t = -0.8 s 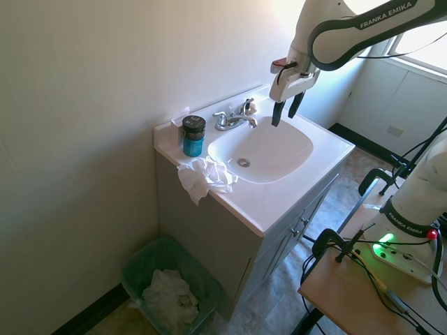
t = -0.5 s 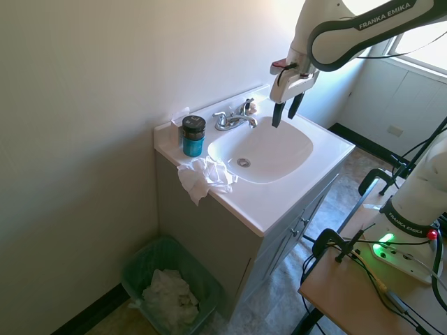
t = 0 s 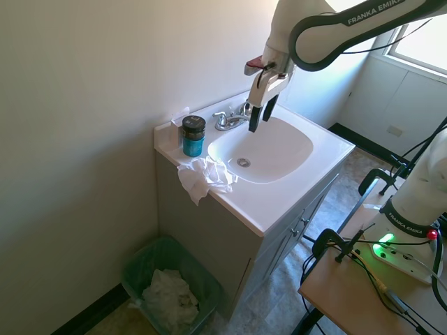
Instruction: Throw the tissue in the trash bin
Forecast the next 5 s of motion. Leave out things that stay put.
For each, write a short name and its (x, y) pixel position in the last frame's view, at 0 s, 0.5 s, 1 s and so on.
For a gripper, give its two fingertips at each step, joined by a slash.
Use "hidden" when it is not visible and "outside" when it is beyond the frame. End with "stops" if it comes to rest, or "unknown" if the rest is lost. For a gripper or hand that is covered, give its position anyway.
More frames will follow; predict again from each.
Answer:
crumpled white tissue: (205, 179) (205, 179) (205, 179) (205, 179) (205, 179) (204, 177) (199, 179) (189, 192) (175, 210) (173, 231) (175, 245)
gripper: (262, 120)/(250, 130) (236, 144)/(224, 157) (223, 166)/(211, 179) (219, 170)/(206, 185) (218, 173)/(209, 182) (216, 176)/(213, 179) (208, 171)/(208, 171) (204, 191)/(204, 191) (182, 208)/(182, 208) (182, 210)/(182, 210) (187, 203)/(181, 213)

